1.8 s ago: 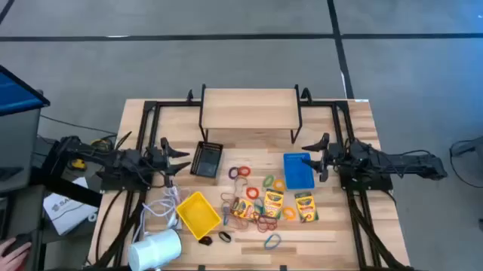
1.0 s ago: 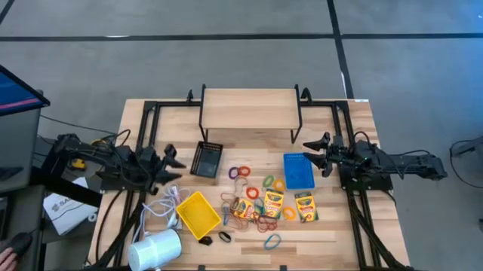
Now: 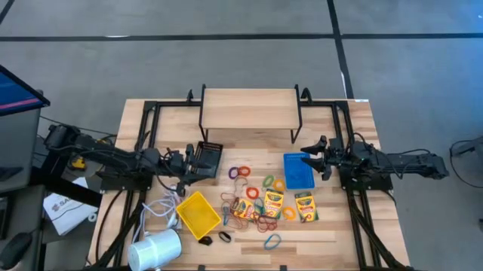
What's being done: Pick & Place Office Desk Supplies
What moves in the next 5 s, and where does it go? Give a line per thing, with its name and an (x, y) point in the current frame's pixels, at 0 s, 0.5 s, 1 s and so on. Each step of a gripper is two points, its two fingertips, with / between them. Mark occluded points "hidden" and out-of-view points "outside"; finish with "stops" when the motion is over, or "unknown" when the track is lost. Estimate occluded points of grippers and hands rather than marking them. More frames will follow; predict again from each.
robot's left gripper: (212, 168)/(210, 176) (212, 168)/(210, 176) (212, 168)/(210, 176) (212, 168)/(210, 176) (214, 162)/(214, 170) (234, 161)/(234, 169) (239, 161)/(237, 168) (240, 162)/(238, 170) (241, 163)/(238, 172) stops

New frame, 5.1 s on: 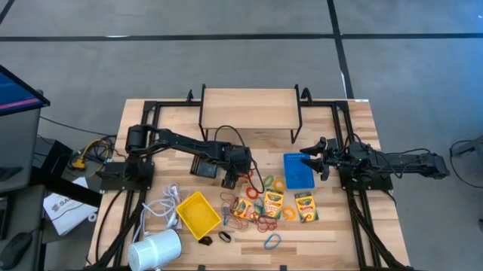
red hair tie: (247, 172) (247, 172) (247, 172) (247, 172) (247, 172) (247, 172) (247, 172) (247, 172) (247, 172) (247, 171) (220, 162)
robot's left gripper: (241, 166)/(239, 174) (240, 166)/(238, 175) (236, 166)/(235, 175) (233, 171)/(233, 172) (247, 158)/(247, 158) (219, 154)/(219, 154) (215, 157)/(216, 164) (244, 165)/(244, 174) (247, 165)/(247, 173) (249, 168)/(249, 169) (218, 151)/(218, 151)

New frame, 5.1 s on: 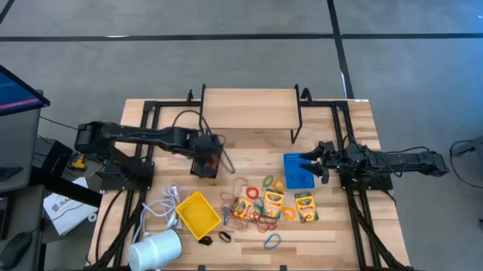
red hair tie: (214, 160) hidden (207, 170) stops
beige rubber band: (240, 187) (240, 187) (240, 187) (240, 187) (240, 187) (240, 187) (243, 175) (263, 165) (285, 166) (293, 166) (296, 163)
robot's left gripper: (209, 157)/(209, 157) (214, 152)/(216, 161) (236, 168)/(237, 176) (235, 175)/(237, 183) (236, 177)/(237, 184) (238, 182)/(238, 182) (248, 164)/(248, 164) (265, 153)/(265, 153) (290, 153)/(290, 153) (300, 156)/(300, 156) (299, 154)/(298, 156)
robot's right gripper: (299, 164)/(299, 156) (299, 164)/(299, 156) (299, 166)/(299, 158) (299, 166)/(299, 158) (299, 166)/(299, 158) (299, 166)/(299, 158) (300, 165)/(299, 156) (303, 163)/(301, 154) (306, 165)/(302, 155) (296, 167)/(292, 156) (281, 171)/(281, 171)

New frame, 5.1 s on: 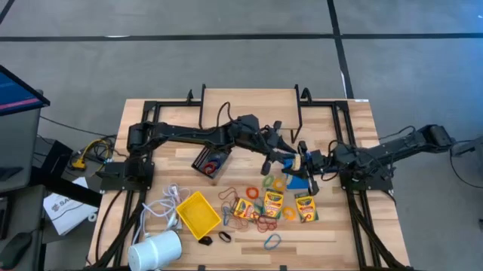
red hair tie: (252, 193) (252, 193) (252, 193) (253, 193) (254, 193) (255, 193) (255, 194) (255, 189) (235, 165) (212, 161) (210, 162)
beige rubber band: (297, 162) (298, 156) (294, 164) (292, 170) (292, 172) stops
robot's left gripper: (296, 153)/(295, 158) (270, 142)/(268, 154) (256, 144)/(256, 156) (251, 161)/(251, 170) (250, 178)/(250, 187) (254, 186)/(253, 194) (254, 189)/(253, 197) (259, 186)/(259, 186) (228, 150)/(228, 151) (212, 149)/(214, 157) (248, 151)/(250, 161)
robot's right gripper: (281, 169)/(281, 169) (288, 161)/(288, 161) (291, 172)/(292, 168) (286, 175)/(288, 163) (285, 181)/(285, 167) (285, 181)/(285, 167) (285, 181)/(285, 167) (285, 178)/(285, 164) (285, 177)/(286, 163) stops

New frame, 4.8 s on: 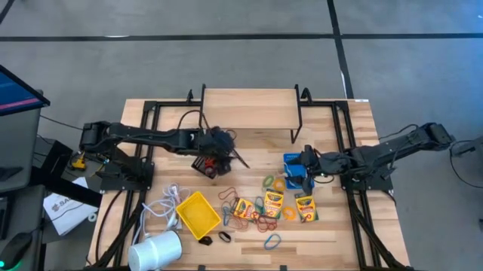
robot's left gripper: (235, 147)/(238, 158) (253, 156)/(256, 164) (268, 160)/(270, 168) (265, 160)/(266, 168) (251, 152)/(252, 161) (256, 158)/(257, 166) (267, 159)/(268, 167) (279, 161)/(279, 169) (284, 160)/(284, 168) (276, 155)/(276, 162) (276, 166)/(276, 172)
robot's right gripper: (284, 176)/(286, 163) (284, 174)/(286, 160) (288, 174)/(289, 160) (286, 169)/(290, 157) (272, 166)/(276, 153) (284, 169)/(289, 156) (292, 173)/(296, 160) (295, 174)/(299, 160) stops

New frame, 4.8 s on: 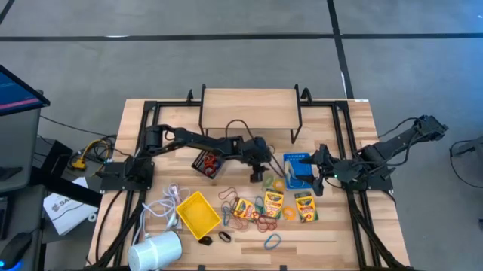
green hair tie: (268, 181) (268, 181) (268, 181) (268, 181) (269, 181) (249, 172) (225, 162) hidden hidden hidden (221, 162)
robot's left gripper: (269, 163)/(269, 170) (277, 166)/(277, 173) (271, 178)/(271, 184) (266, 173)/(268, 178) (267, 177)/(269, 182) (266, 180)/(266, 180) (234, 151)/(234, 151) (210, 153)/(212, 157) (229, 174)/(230, 181) (229, 199)/(230, 205) (230, 198)/(231, 202)

